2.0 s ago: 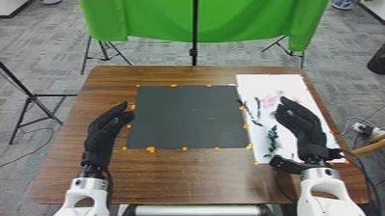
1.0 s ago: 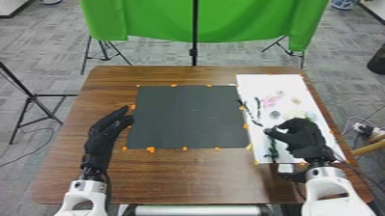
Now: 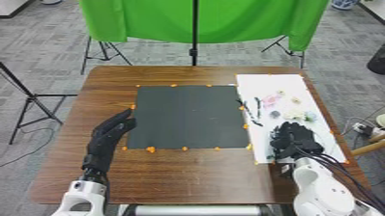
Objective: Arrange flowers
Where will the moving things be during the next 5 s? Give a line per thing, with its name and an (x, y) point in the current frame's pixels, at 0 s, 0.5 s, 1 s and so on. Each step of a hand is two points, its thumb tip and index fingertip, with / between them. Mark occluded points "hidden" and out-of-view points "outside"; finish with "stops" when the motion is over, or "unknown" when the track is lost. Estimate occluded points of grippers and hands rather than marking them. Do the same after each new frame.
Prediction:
dark green leafy sprig: (274, 143) (272, 143) (268, 143) (268, 143) (268, 143) (267, 141) (257, 131) (219, 114) (190, 121) (161, 129) (160, 130)
left robot hand: (136, 122)/(131, 109) (137, 124)/(134, 110) (115, 115)/(109, 103) (112, 117)/(107, 104) (118, 119)/(113, 107) (122, 121)/(118, 109) (121, 121)/(118, 109) (119, 122)/(115, 110) (121, 123)/(118, 112) (124, 125)/(121, 114) (126, 126)/(122, 115)
right robot hand: (271, 143)/(277, 130) (271, 145)/(276, 134) (240, 116)/(248, 109) (266, 114)/(274, 104) (264, 133)/(273, 122) (264, 145)/(270, 136) (257, 133)/(261, 128) (219, 114)/(222, 110) (189, 116)/(193, 112) (159, 117)/(164, 115) (162, 113)/(170, 118)

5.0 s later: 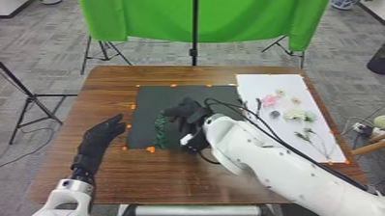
thin sprig with olive buds: (314, 142) (314, 142) (314, 142) hidden (314, 142) (314, 142) (261, 124) (208, 112) (180, 126) (180, 132) (180, 133)
right robot hand: (162, 113)/(170, 118) (164, 132)/(170, 137) (153, 126)/(161, 133) (202, 92)/(210, 88) (313, 117)/(330, 106) (313, 143)/(324, 136) (264, 125)/(272, 119) (214, 113)/(219, 108) (179, 124)/(185, 118) (178, 125)/(186, 120) (185, 121)/(196, 116)

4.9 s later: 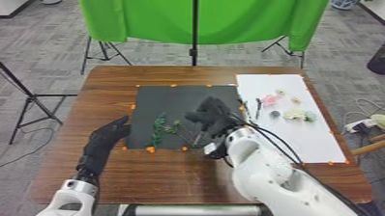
forked dark green stem: (251, 112) (251, 112) (251, 112) (251, 112) (251, 112) (250, 112) (235, 110) (225, 118) (216, 126) (210, 131) (209, 131)
right robot hand: (185, 116)/(196, 112) (182, 138)/(193, 133) (191, 133)/(199, 137) (237, 112)/(252, 107) (244, 110)/(257, 102) (245, 110)/(248, 103) (240, 113)/(244, 108) (231, 118)/(237, 116) (223, 123)/(231, 124) (228, 120)/(237, 121) (252, 108)/(262, 104)

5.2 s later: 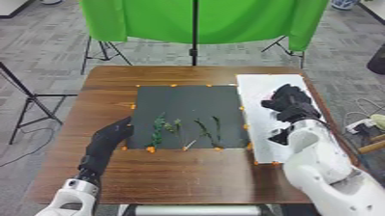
round grey-blue flower: (275, 115) (275, 115) (269, 117) (228, 105) (157, 100) (139, 116) (145, 124) (146, 126) stops
cream white flower: hidden hidden hidden hidden (294, 114) (294, 114) (294, 114) (294, 114) (294, 114) (295, 114) (257, 84)
left robot hand: (134, 128)/(131, 116) (134, 128)/(131, 116) (134, 128)/(131, 116) (106, 119)/(101, 108) (93, 116)/(87, 106) (97, 114)/(91, 104) (92, 113)/(83, 103) (93, 116)/(84, 106) (93, 119)/(85, 110) (95, 121)/(88, 110) (97, 121)/(90, 110)
right robot hand: (262, 103)/(271, 97) (272, 118)/(279, 109) (267, 120)/(271, 113) (228, 107)/(231, 101) (159, 101)/(160, 94) (140, 117)/(139, 109) (157, 124)/(158, 115) (210, 120)/(214, 109) (263, 115)/(270, 103) (286, 119)/(292, 108) (257, 89)/(260, 79)

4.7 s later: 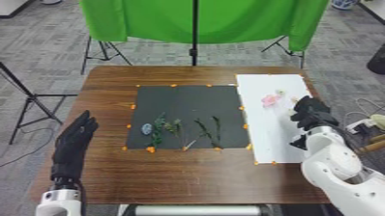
cream white flower: (296, 113) (232, 64) (192, 86) (161, 103) (164, 107) stops
pale blue flower with leaves: hidden hidden hidden (310, 116) (310, 116) (310, 116) (310, 116) (310, 116) (253, 99) (190, 106) (169, 114)
left robot hand: (96, 121)/(88, 110) (98, 121)/(90, 110) (101, 119)/(94, 108) (104, 116)/(96, 106) (105, 117)/(97, 107) (104, 119)/(96, 108) (103, 121)/(95, 110) (105, 121)/(97, 110) (106, 121)/(98, 110) (107, 120)/(100, 109) (109, 120)/(102, 110)
right robot hand: (291, 118)/(295, 109) (234, 70)/(236, 59) (193, 89)/(194, 80) (161, 106)/(160, 97) (176, 108)/(175, 98) (236, 102)/(243, 91) (296, 95)/(310, 84) (300, 120)/(307, 112) (249, 103)/(253, 95) (189, 110)/(188, 101) (168, 117)/(164, 108)

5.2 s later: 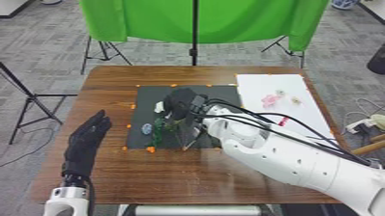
pink flower: (271, 100) (271, 100) hidden hidden (271, 100) hidden hidden (194, 112) (194, 117) (194, 123) (193, 125)
right robot hand: (170, 118)/(166, 110) (170, 121)/(164, 112) (189, 100)/(186, 82) (208, 79)/(207, 52) (262, 97)/(266, 83) (266, 109)/(268, 100) (253, 98)/(256, 92) (204, 107)/(208, 101) (186, 116)/(190, 110) (186, 119)/(191, 115) (195, 110)/(198, 104)

